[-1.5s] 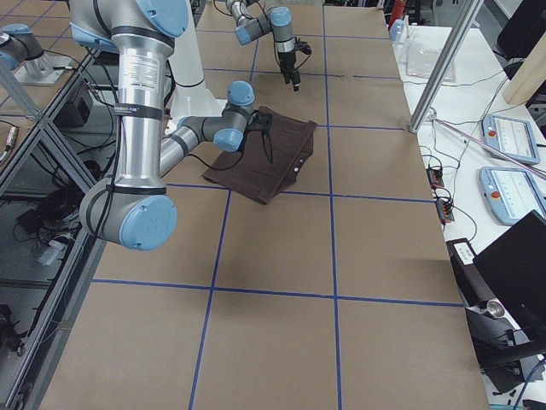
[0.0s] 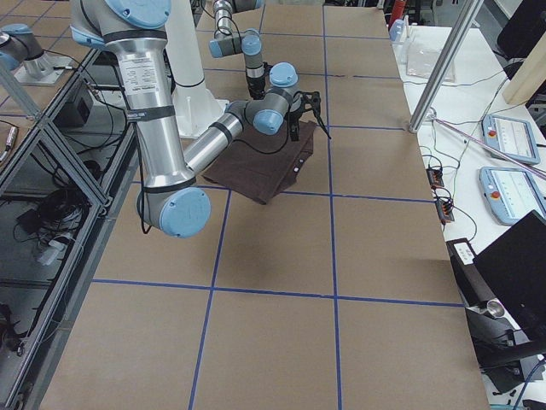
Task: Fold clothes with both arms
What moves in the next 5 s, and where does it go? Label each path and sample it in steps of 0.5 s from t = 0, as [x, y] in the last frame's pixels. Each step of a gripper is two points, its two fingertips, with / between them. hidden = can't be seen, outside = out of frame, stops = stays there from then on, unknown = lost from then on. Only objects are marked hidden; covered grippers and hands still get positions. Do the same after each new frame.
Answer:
dark brown shirt: [263, 155] [271, 150] [279, 145] [290, 139] [305, 130] [316, 123] stops
robot's left gripper: [257, 106]/[264, 112] [263, 109]/[264, 109] [275, 103]/[276, 103] [311, 91]/[312, 91] [348, 95]/[349, 95] [363, 96]/[363, 96] [366, 84]/[371, 89] [342, 64]/[347, 72] [326, 56]/[331, 63] [323, 55]/[327, 62] [322, 55]/[326, 62]
robot's right gripper: [296, 120]/[297, 140] [296, 120]/[297, 140] [297, 120]/[298, 140] [296, 119]/[297, 139] [296, 118]/[297, 138] [296, 119]/[297, 139] [292, 122]/[292, 142] [284, 122]/[285, 138] [279, 124]/[280, 136] [274, 126]/[275, 136] [271, 128]/[272, 137]

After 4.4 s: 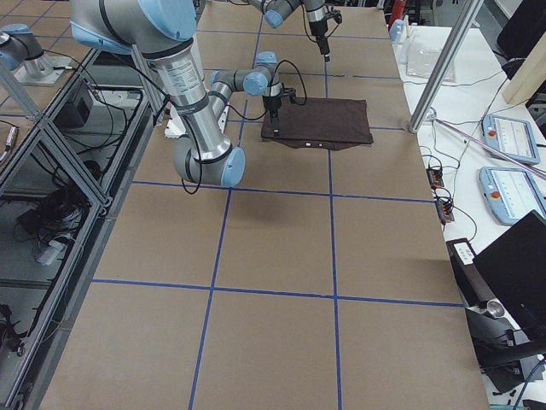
robot's right gripper: [275, 126]/[277, 136] [272, 127]/[273, 136] [271, 130]/[272, 139] [271, 131]/[272, 140] [273, 133]/[274, 142] [276, 138]/[277, 147] [274, 147]/[276, 156] [286, 127]/[289, 137] [292, 127]/[295, 137] [290, 133]/[293, 144] [289, 136]/[291, 146]

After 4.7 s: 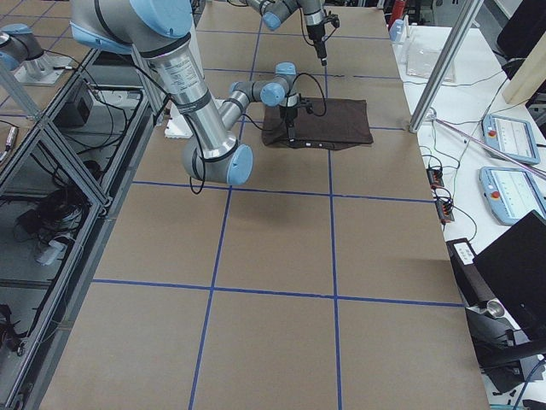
robot's left gripper: [320, 58]/[324, 65] [320, 58]/[324, 65] [320, 58]/[324, 65] [321, 58]/[324, 65] [311, 66]/[316, 72] [275, 86]/[282, 93] [259, 96]/[266, 103] [263, 99]/[269, 106] [264, 102]/[269, 106] stops
robot's right gripper: [289, 135]/[292, 145] [289, 136]/[291, 146] [293, 145]/[295, 155] [297, 152]/[300, 163] [298, 128]/[301, 141] [292, 108]/[294, 124] [292, 104]/[293, 121] [292, 104]/[293, 121] [292, 104]/[293, 121] [292, 105]/[293, 121] [291, 107]/[288, 123]

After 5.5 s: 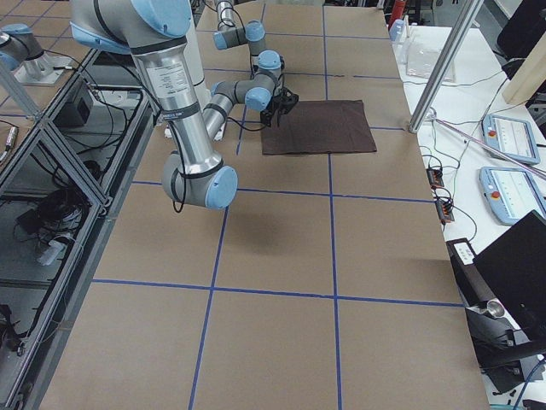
robot's right gripper: [281, 112]/[270, 126] [282, 129]/[268, 140] [281, 136]/[267, 147] [276, 138]/[262, 148] [274, 138]/[260, 148] [274, 137]/[259, 147] [272, 139]/[258, 149] [271, 140]/[257, 150] [271, 139]/[257, 149] [270, 141]/[261, 147] [270, 141]/[266, 144]

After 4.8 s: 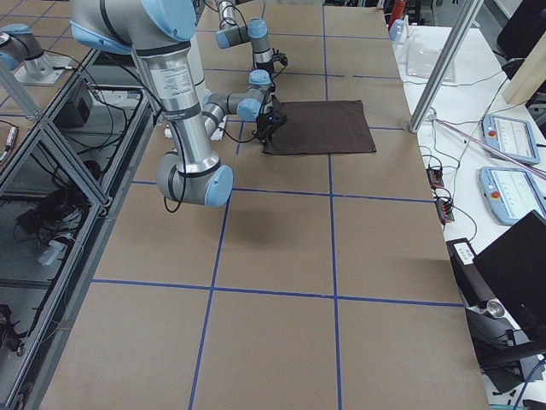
dark brown shirt: [317, 127] [317, 127] [317, 126] [308, 125] [300, 123] [300, 122] [306, 121] [312, 121] stops
robot's left gripper: [272, 99]/[272, 99] [272, 99]/[272, 99] [270, 95]/[271, 95] [256, 88]/[256, 88] [248, 83]/[248, 83] [280, 77]/[280, 78] [306, 84]/[306, 84] [313, 85]/[314, 85] [352, 79]/[356, 82] [352, 68]/[359, 74] [341, 27]/[343, 35]
robot's right gripper: [270, 141]/[264, 145] [269, 142]/[269, 142] [269, 136]/[269, 136] [253, 123]/[253, 123] [256, 121]/[256, 121] [289, 116]/[289, 117] [315, 123]/[315, 123] [324, 120]/[323, 120] [358, 124]/[350, 131] [373, 123]/[361, 137] [379, 166]/[377, 184]

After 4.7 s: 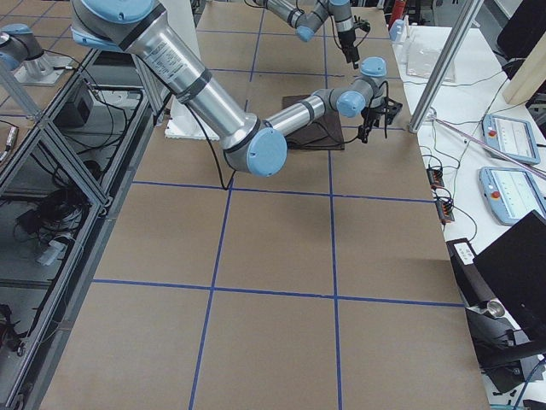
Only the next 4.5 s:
robot's left gripper: [347, 59]/[353, 65] [338, 8]/[338, 18] outside [326, 1]/[321, 10] outside/[311, 0] outside stops
robot's right gripper: [376, 131]/[367, 146] [372, 195]/[375, 217] [327, 243]/[334, 271] [312, 241]/[320, 269] [309, 245]/[315, 274] [302, 254]/[305, 284] [292, 268]/[291, 300] stops

